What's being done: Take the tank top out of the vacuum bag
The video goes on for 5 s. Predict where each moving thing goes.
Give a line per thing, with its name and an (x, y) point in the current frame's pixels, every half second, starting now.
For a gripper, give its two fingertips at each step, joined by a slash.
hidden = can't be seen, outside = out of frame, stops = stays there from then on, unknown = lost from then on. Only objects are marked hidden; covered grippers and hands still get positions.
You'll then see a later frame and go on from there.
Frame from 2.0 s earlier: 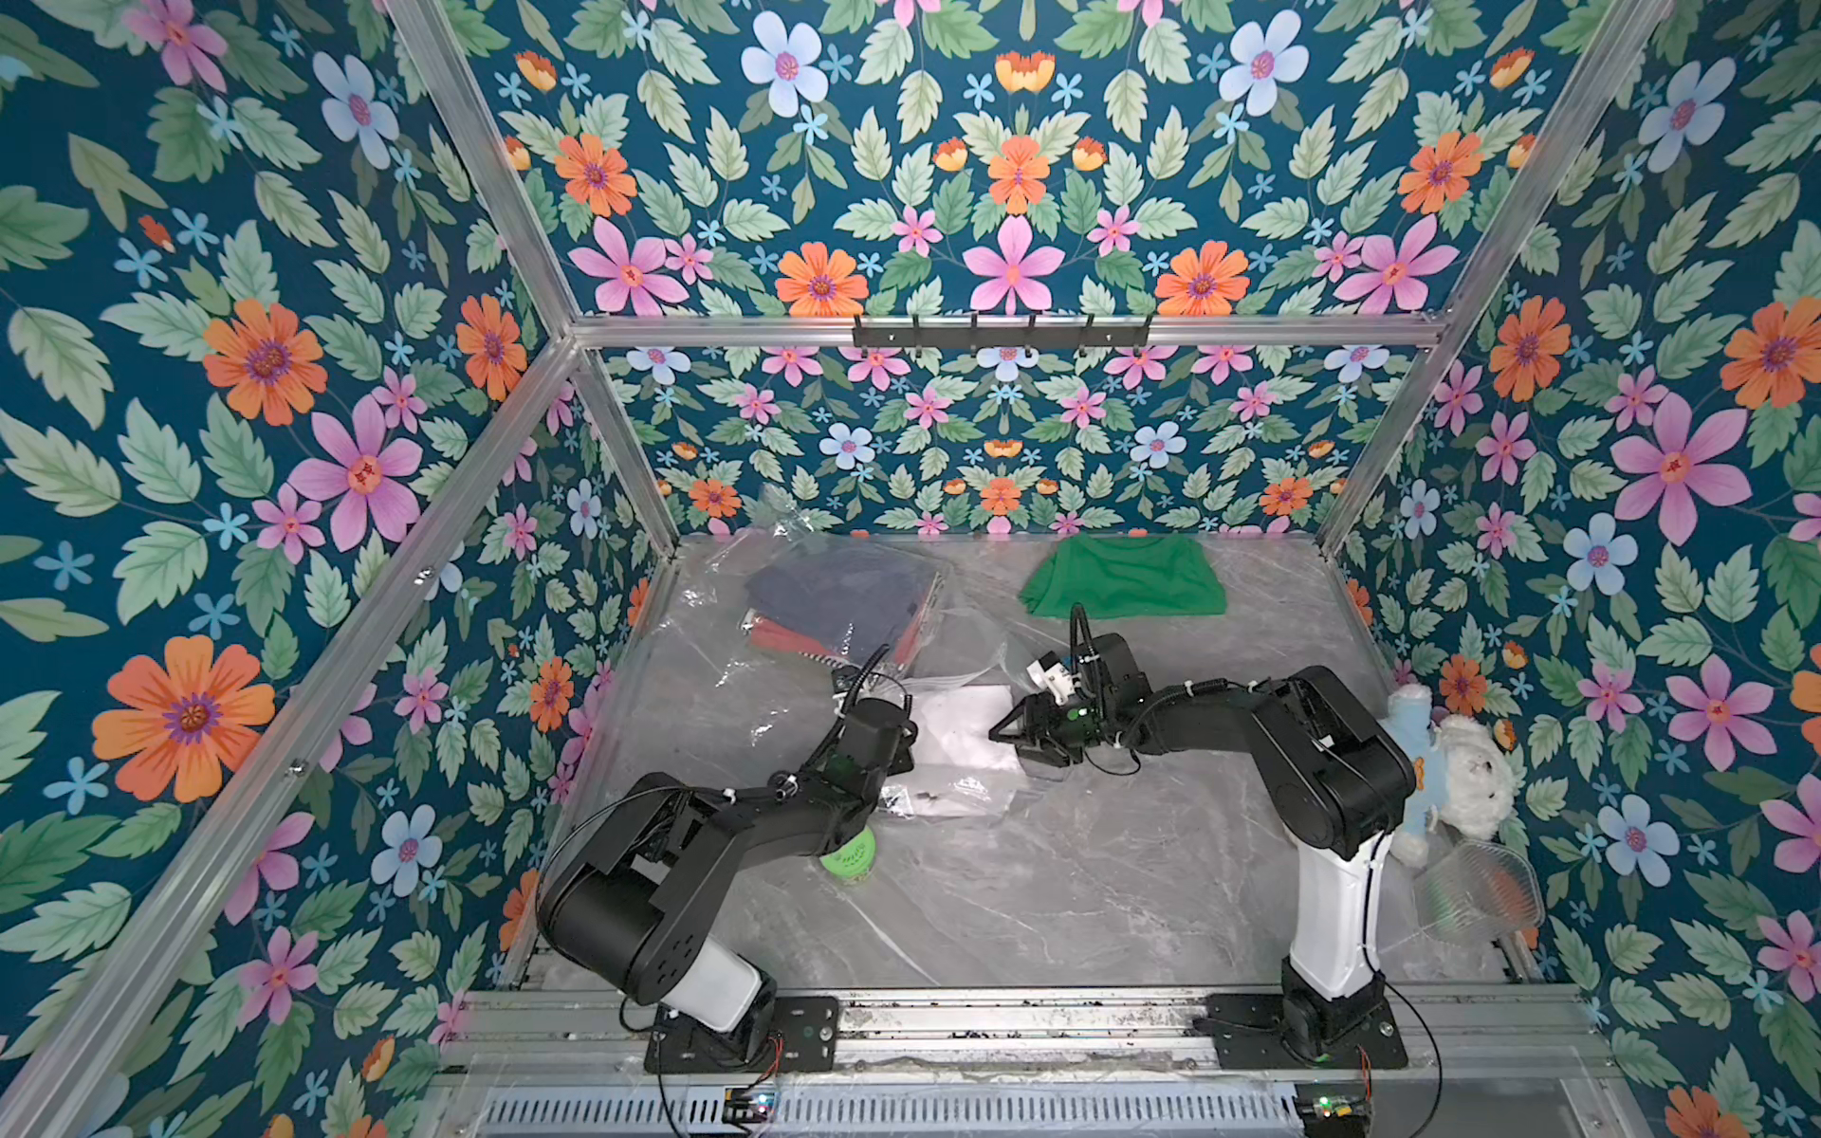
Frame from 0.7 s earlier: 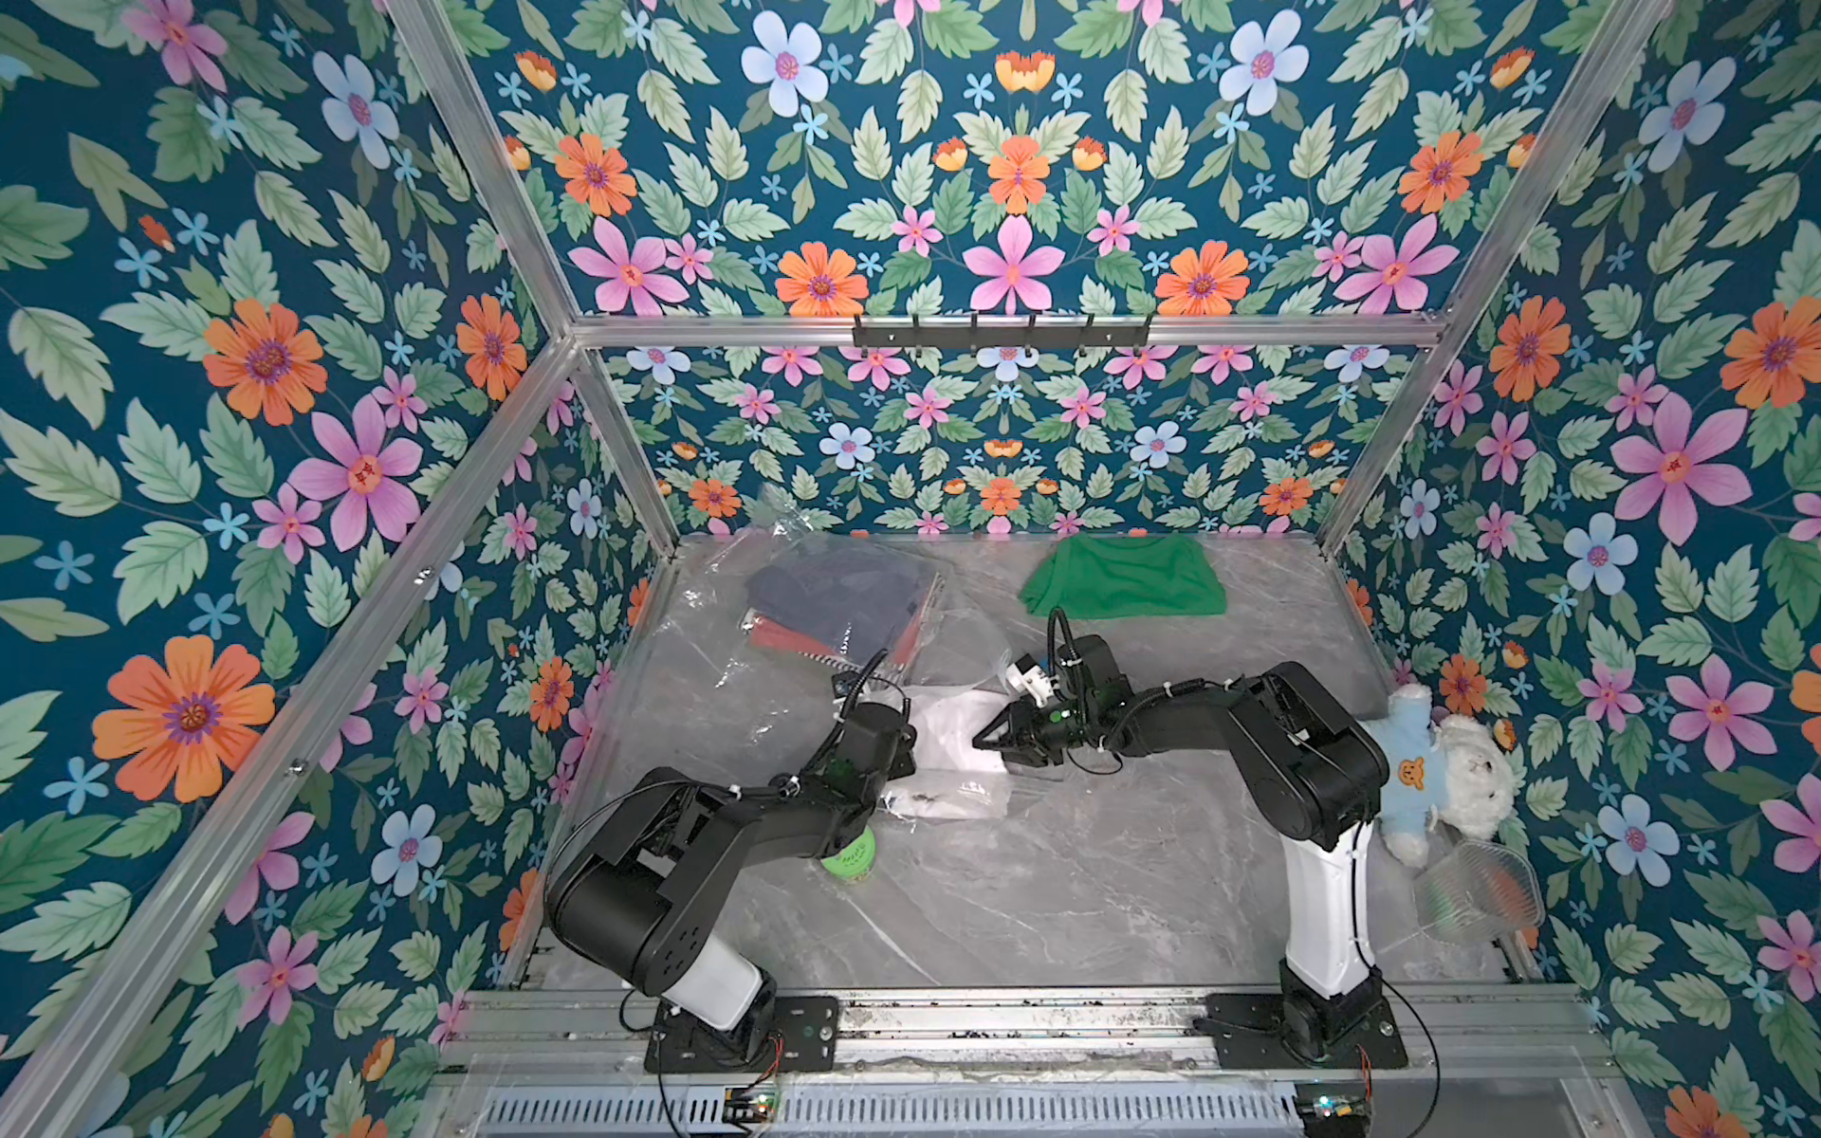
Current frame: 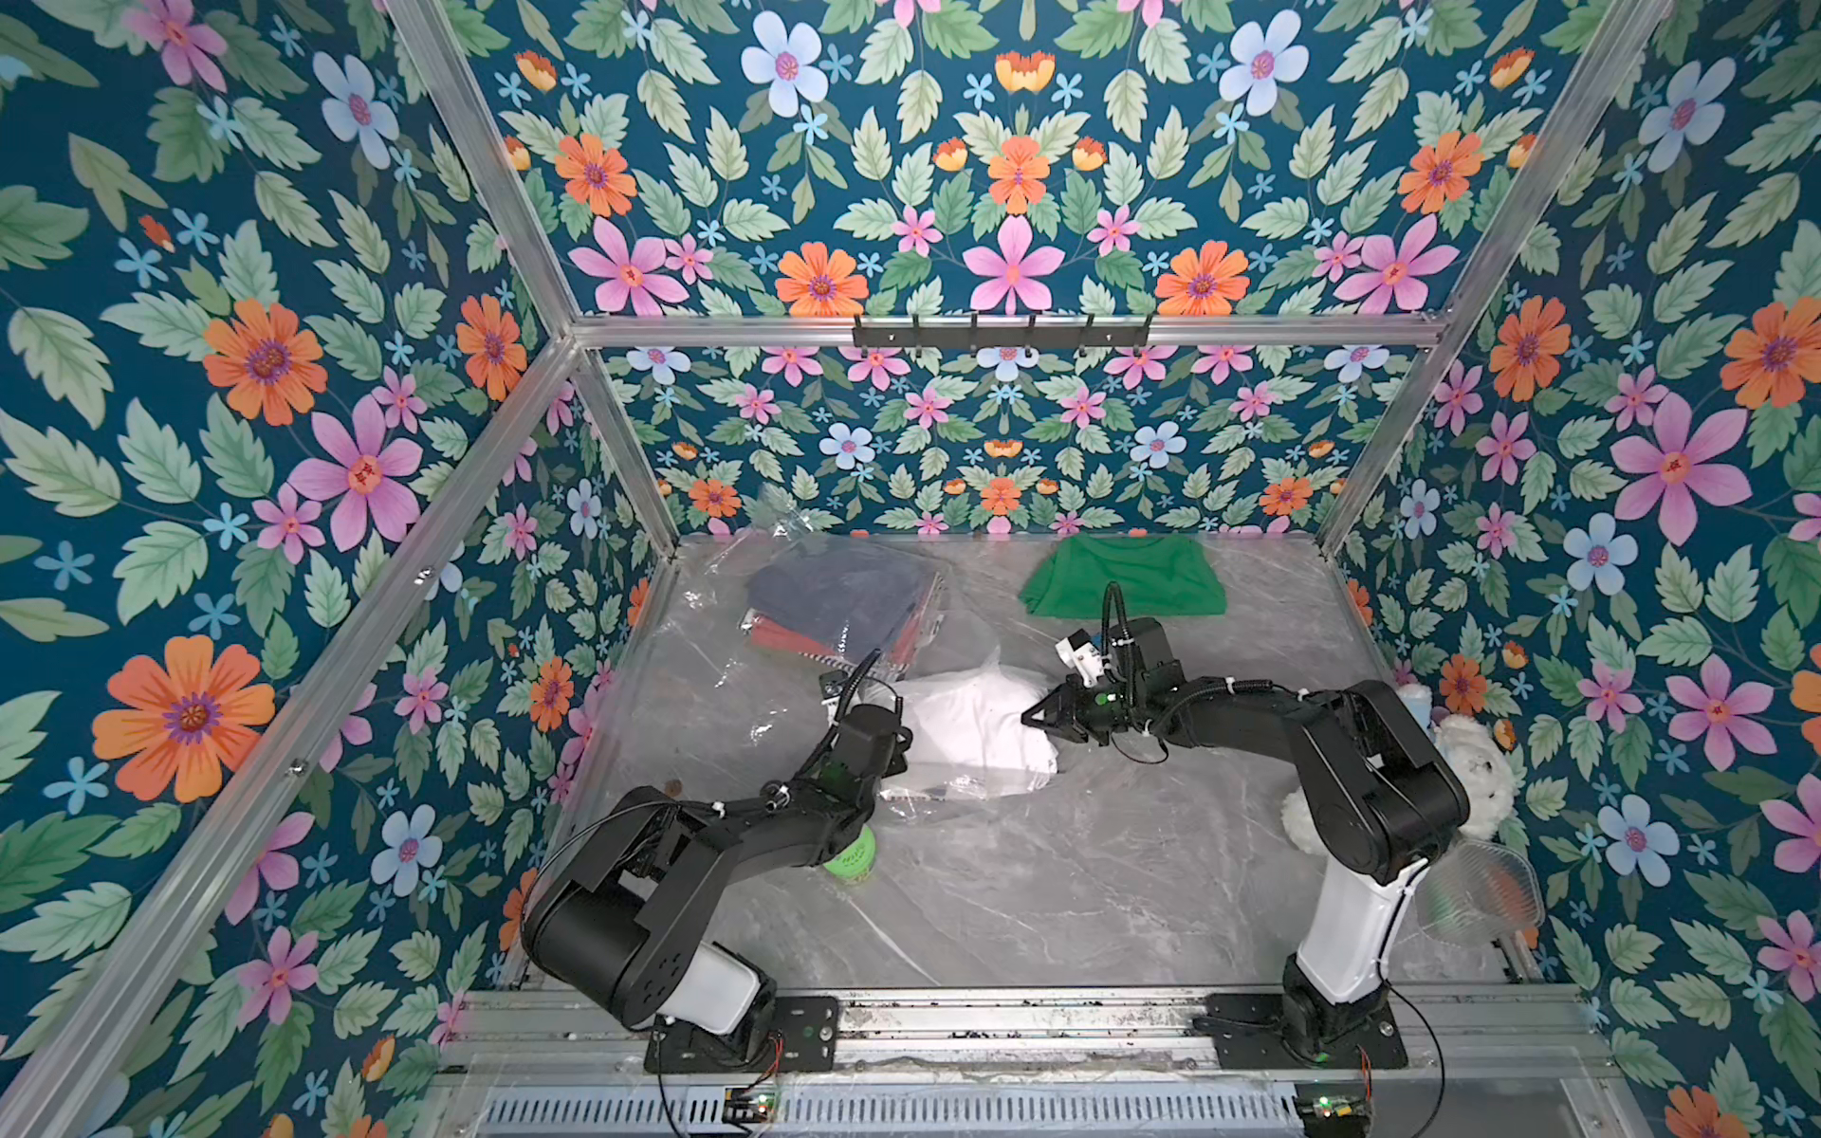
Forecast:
white tank top: (970, 731) (972, 737) (971, 737) (990, 723) (1070, 723) (1130, 731) (1148, 749) (1161, 768) (1164, 774) (1167, 774) (1179, 719)
robot's left gripper: (870, 728)/(870, 728) (876, 733)/(877, 733) (881, 735)/(882, 735) (867, 733)/(868, 733) (857, 734)/(858, 733) (839, 729)/(840, 728) (806, 735)/(807, 734) stops
robot's right gripper: (1023, 719)/(1025, 720) (1020, 729)/(1036, 740) (996, 735)/(1007, 740) (1036, 714)/(1039, 716) (1120, 705)/(1123, 707) (1185, 724)/(1190, 727) (1205, 732)/(1209, 735) (1177, 698)/(1217, 716) (1101, 740)/(1152, 733) (1077, 780)/(1109, 771) (1088, 706)/(1130, 701)

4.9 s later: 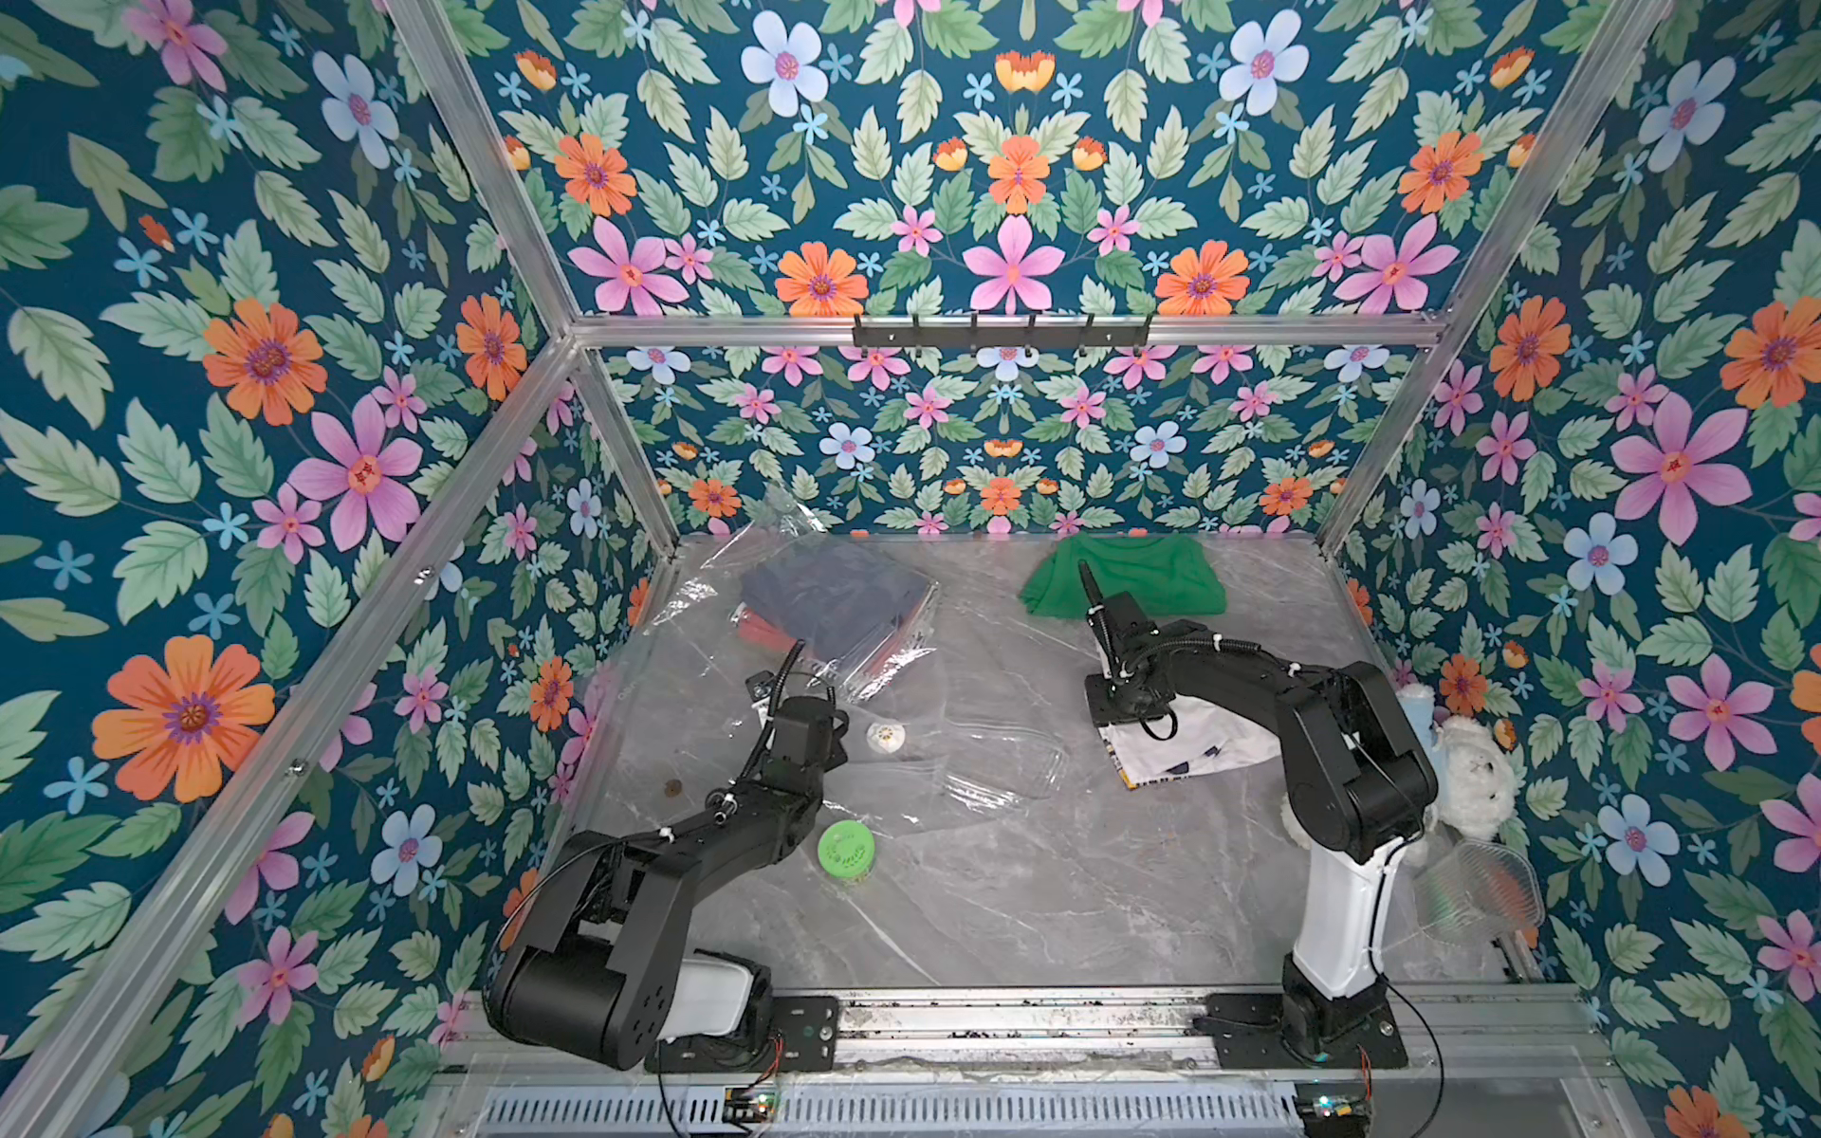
white tank top: (1181, 723) (1172, 706) (1168, 697) (1164, 688) (1161, 649) stops
clear plastic vacuum bag: (839, 671) (839, 671) (839, 671) (839, 671) (839, 671) (861, 662) (872, 658) (878, 657) (882, 659) (890, 663) (897, 666)
slate blue folded garment: (834, 597) (834, 597) (834, 597) (834, 597) (834, 597) (834, 595) (834, 595) (834, 595) (838, 600) (848, 612) (859, 624)
red folded garment: (828, 617) (828, 617) (828, 617) (828, 617) (828, 617) (828, 615) (828, 615) (828, 615) (832, 619) (843, 632) (853, 644)
robot's left gripper: (802, 729)/(803, 729) (809, 730)/(810, 730) (815, 727)/(816, 726) (814, 725)/(815, 724) (821, 725)/(822, 724) (887, 679)/(889, 679) (959, 650)/(960, 650) (949, 646)/(950, 646) (947, 641)/(948, 641) (948, 644)/(949, 644) (936, 657)/(938, 657)
robot's right gripper: (1095, 718)/(1126, 714) (1104, 717)/(1167, 728) (1166, 761)/(1197, 794) (1151, 732)/(1158, 741) (1140, 680)/(1162, 705) (1103, 687)/(1136, 700) (1008, 671)/(1034, 674) (932, 659)/(954, 671) (903, 649)/(921, 667) (896, 646)/(897, 647) (921, 664)/(925, 667)

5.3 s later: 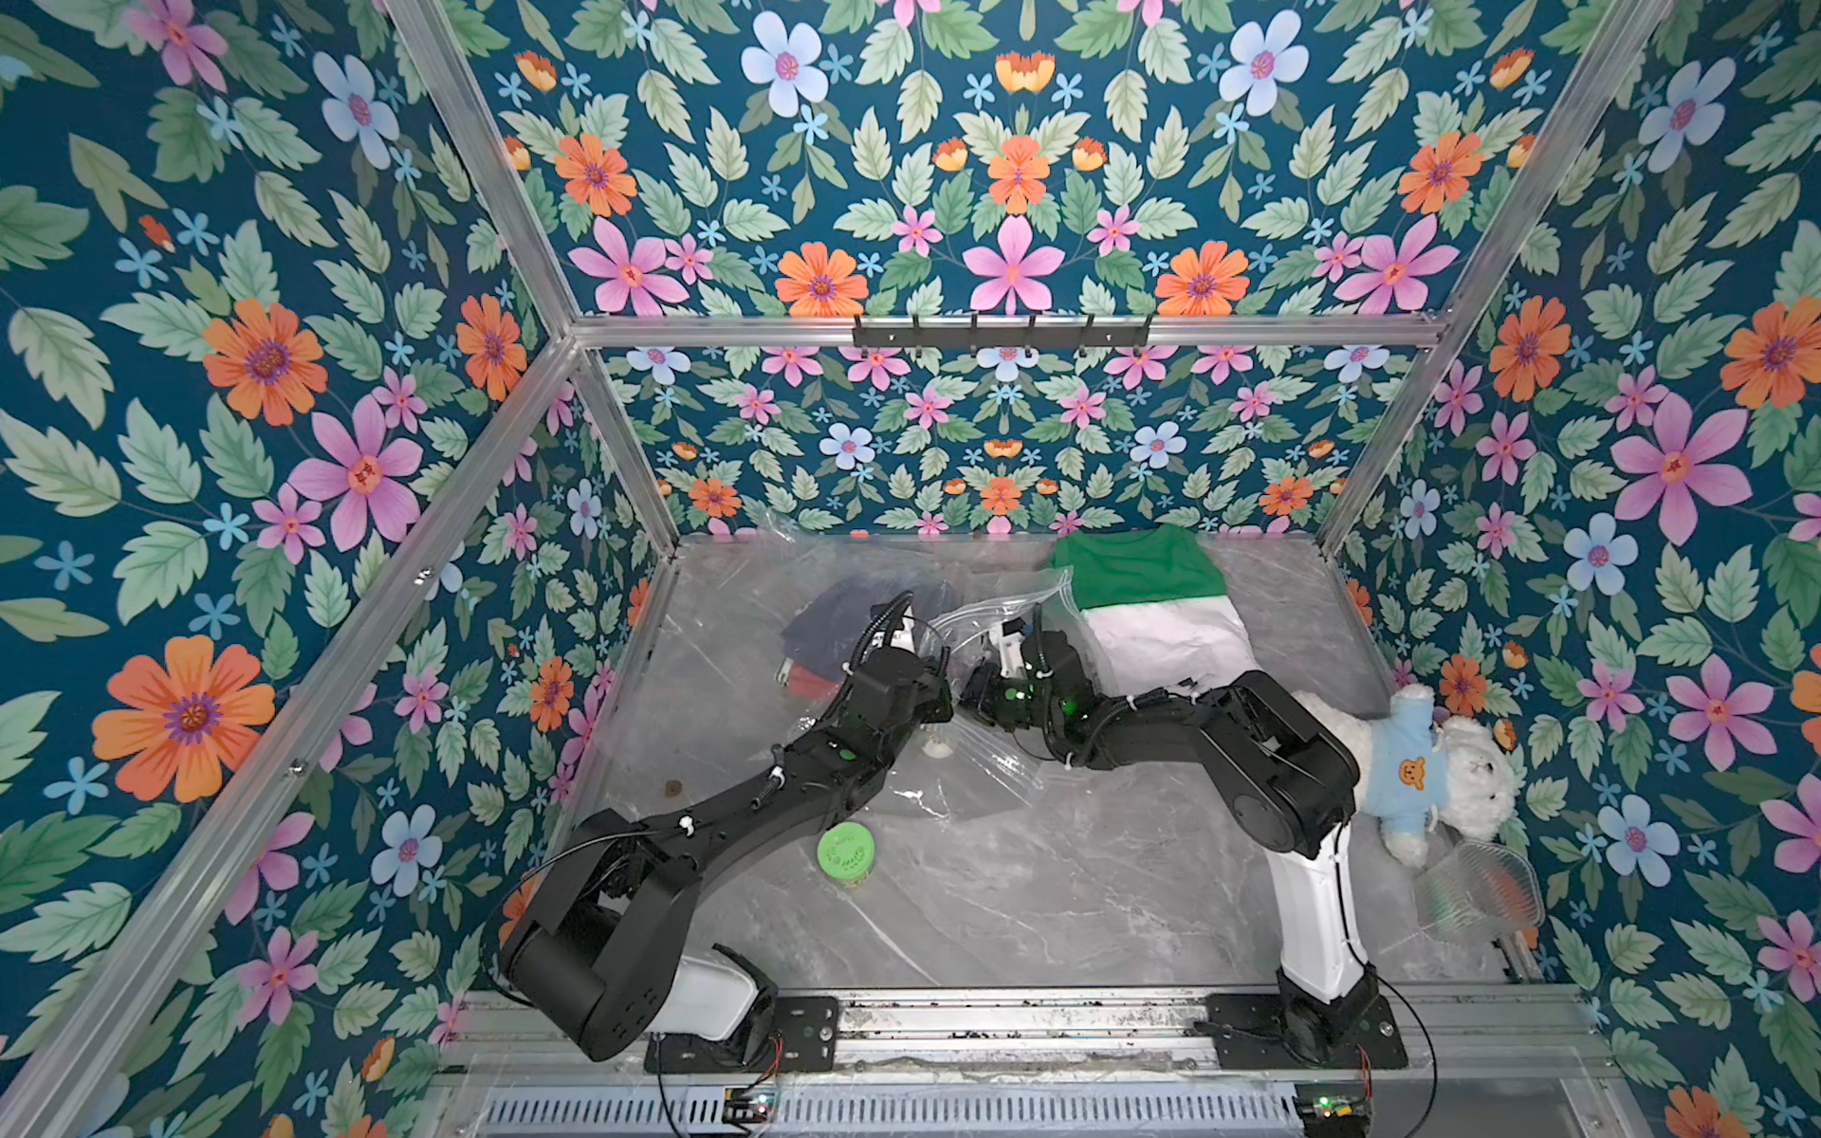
clear plastic vacuum bag: (902, 669) (923, 680) (945, 692) stops
slate blue folded garment: (865, 632) (918, 652) (972, 672) (991, 680) (992, 694) stops
red folded garment: (859, 652) (909, 672) (959, 692) (977, 700) stops
robot's right gripper: (940, 687)/(944, 690) (986, 722)/(991, 724) (1045, 737)/(1049, 739) (1005, 728)/(1021, 736) (1022, 692)/(1050, 707) (1000, 696)/(1018, 718) (988, 685)/(1002, 703) (977, 694)/(995, 705) (997, 703)/(1017, 724) (974, 668)/(987, 683) (1004, 689)/(1024, 712)

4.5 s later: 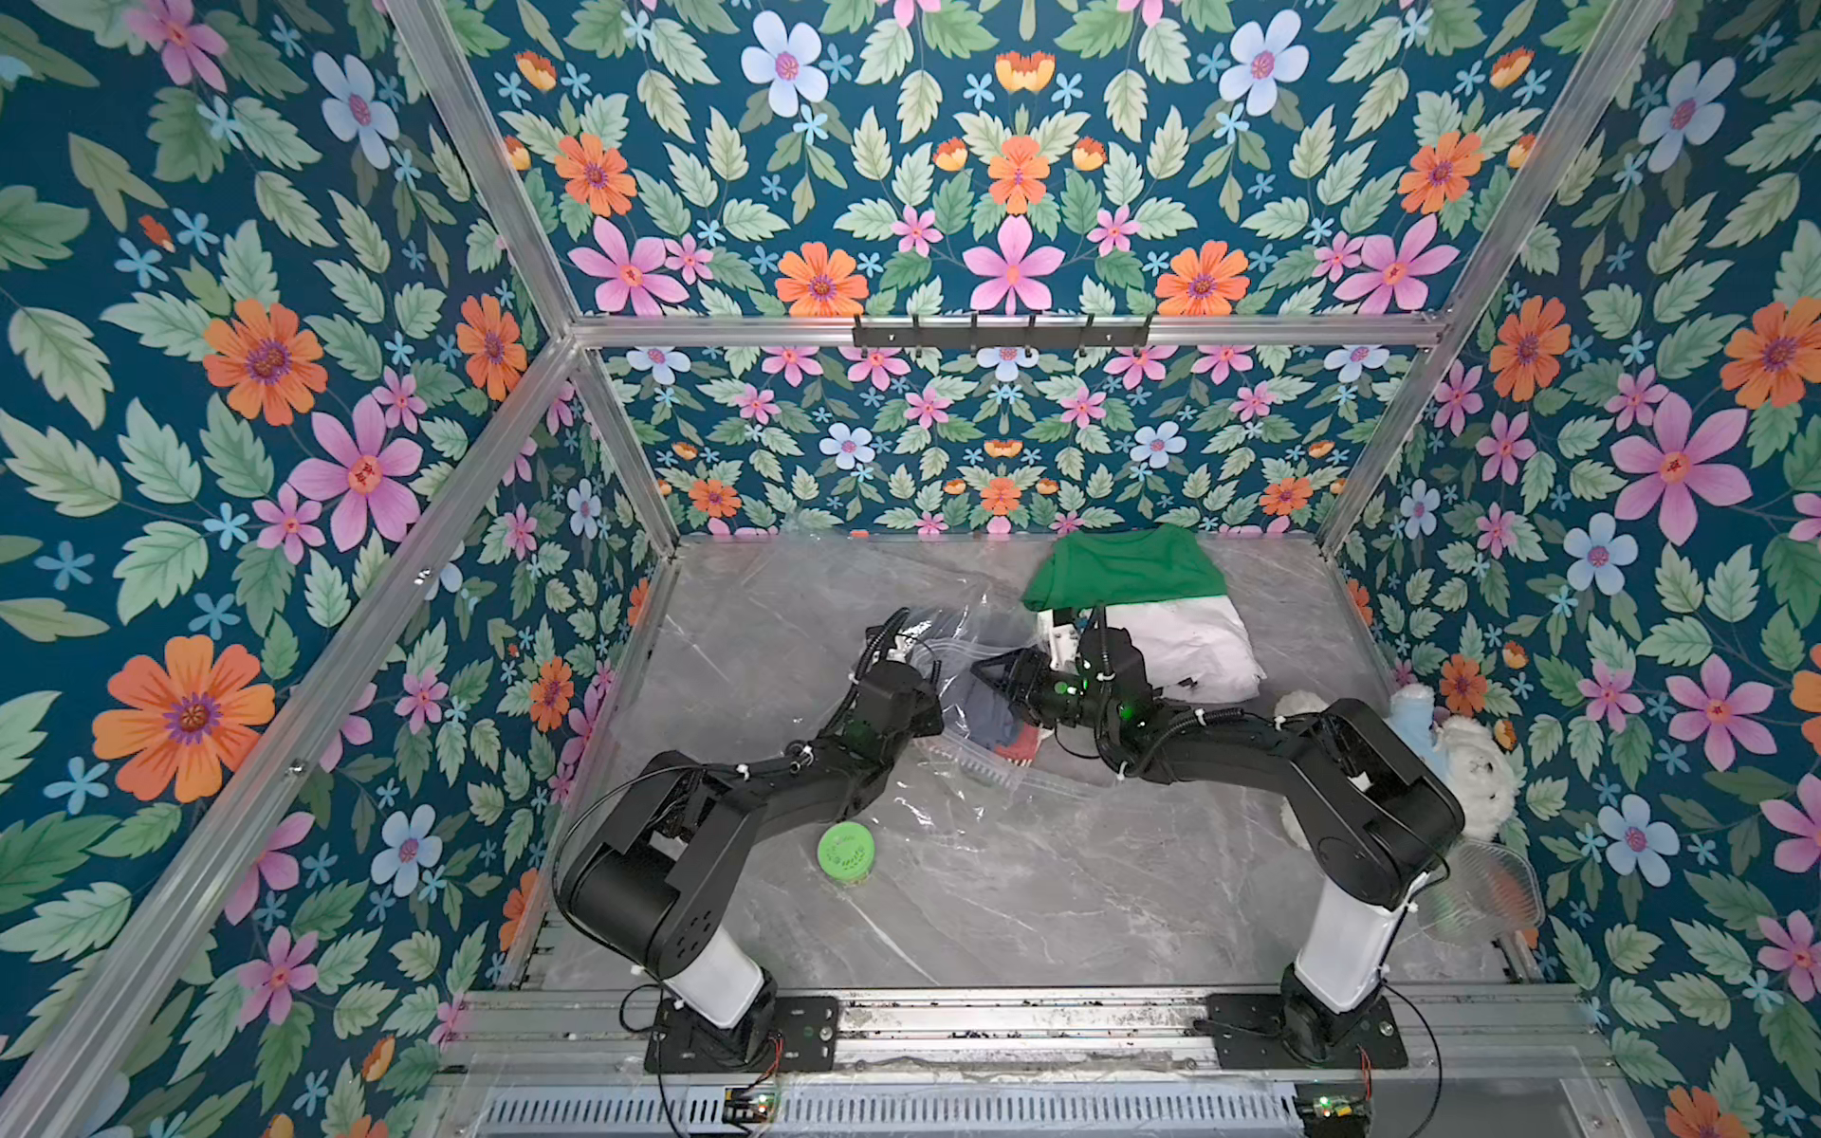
slate blue folded garment: (984, 694) (984, 694) (984, 694) (986, 695) (995, 700) (1005, 705) (1029, 719) (1076, 744) (1124, 770) (1162, 783) (1185, 778)
red folded garment: (970, 706) (970, 706) (970, 706) (970, 705) (968, 701) (966, 697) (962, 693) (955, 689) (949, 685) (940, 681) (927, 678)
robot's left gripper: (921, 685)/(922, 685) (921, 685)/(922, 685) (921, 685)/(922, 684) (922, 684)/(923, 684) (921, 684)/(922, 684) (908, 683)/(910, 682) (899, 681)/(900, 681) (872, 678)/(874, 678) (845, 675)/(846, 675) (825, 673)/(826, 672) (812, 675)/(813, 674)
robot's right gripper: (974, 668)/(987, 683) (1004, 689)/(1024, 712) (1004, 687)/(1022, 713) (986, 669)/(998, 684) (987, 686)/(988, 687) (1001, 690)/(1003, 692) (1054, 700)/(1056, 702) (1104, 728)/(1106, 730) (1172, 757)/(1175, 760) (1216, 789)/(1220, 792) (1223, 765)/(1253, 795)

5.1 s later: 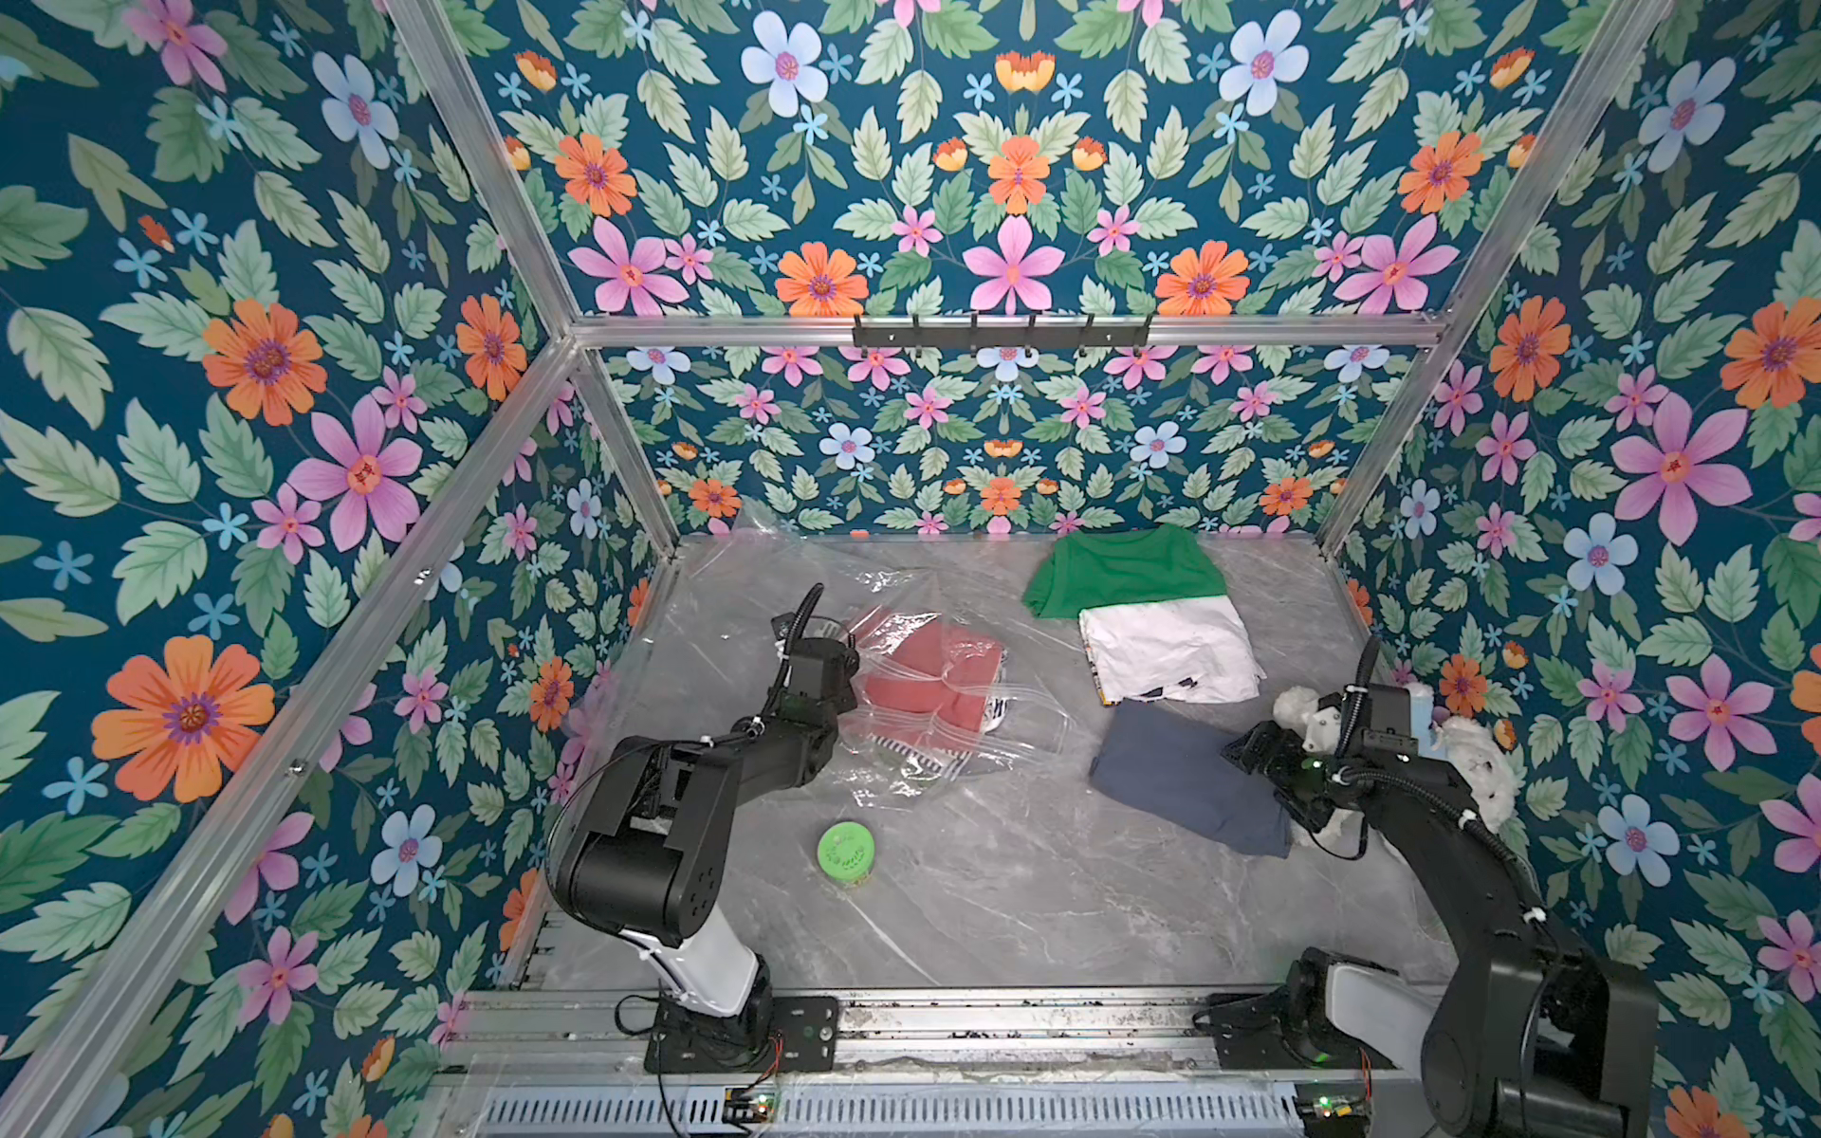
slate blue folded garment: (1189, 777) (1180, 781) (1170, 786) (1161, 791) (1156, 789) (1153, 786) (1155, 765) (1158, 745) (1157, 742) (1155, 744) (1167, 760)
robot's left gripper: (812, 675)/(814, 675) (817, 674)/(818, 673) (824, 676)/(825, 676) (827, 676)/(828, 676) (828, 676)/(829, 675) (832, 673)/(833, 672) (832, 672)/(833, 671) (831, 673)/(832, 673) (830, 674)/(831, 674) (846, 656)/(847, 656) (861, 649)/(863, 649)
robot's right gripper: (1222, 752)/(1263, 791) (1224, 727)/(1272, 755) (1130, 731)/(1164, 744) (1083, 761)/(1116, 764) (1135, 774)/(1170, 805) (1143, 819)/(1158, 859) (1168, 803)/(1170, 816) (1157, 777)/(1160, 792) (1156, 757)/(1166, 787) (1130, 687)/(1159, 717) (1061, 699)/(1089, 718)

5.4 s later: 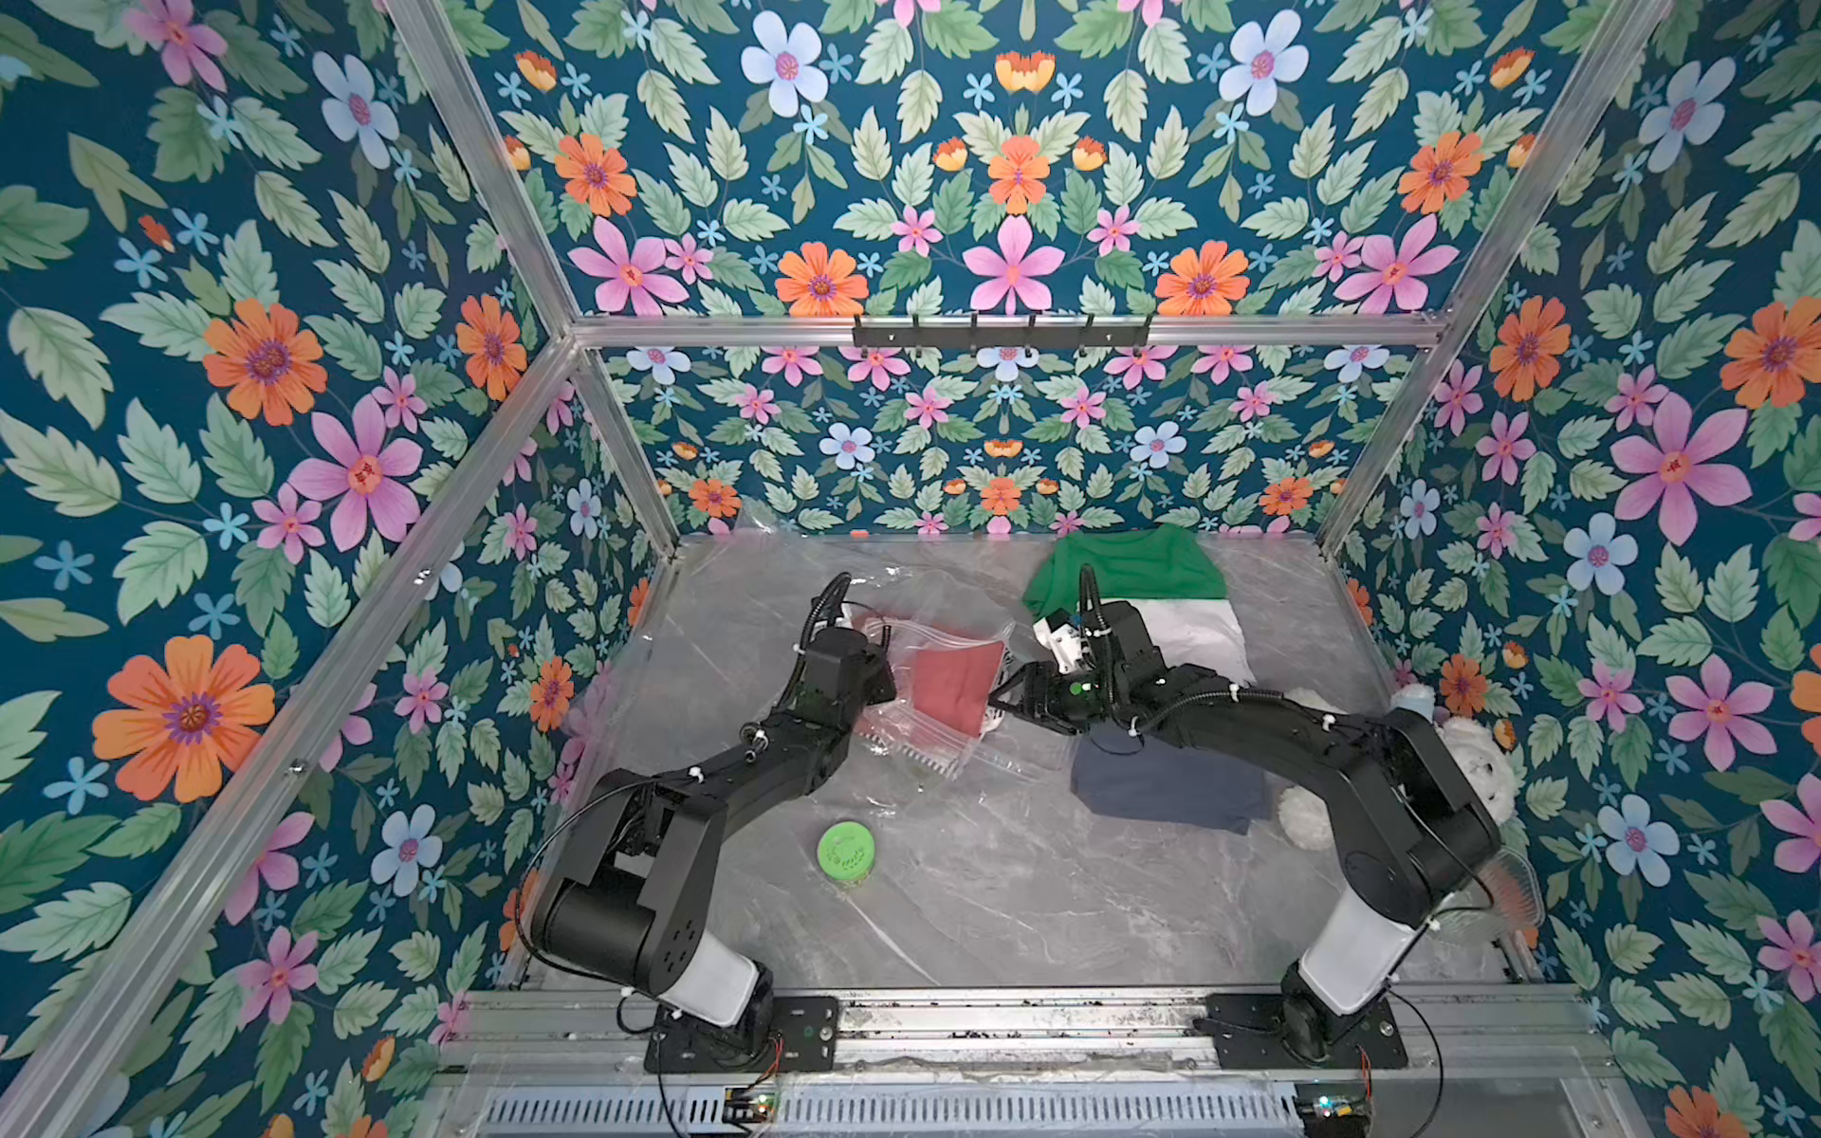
robot's right gripper: (989, 699)/(1013, 710) (956, 703)/(979, 714) (951, 701)/(970, 711) (953, 700)/(976, 710) (955, 699)/(982, 710) (952, 687)/(968, 697) (967, 675)/(992, 688) (964, 673)/(986, 686) (957, 674)/(969, 685) (948, 672)/(968, 688) (942, 676)/(951, 682)

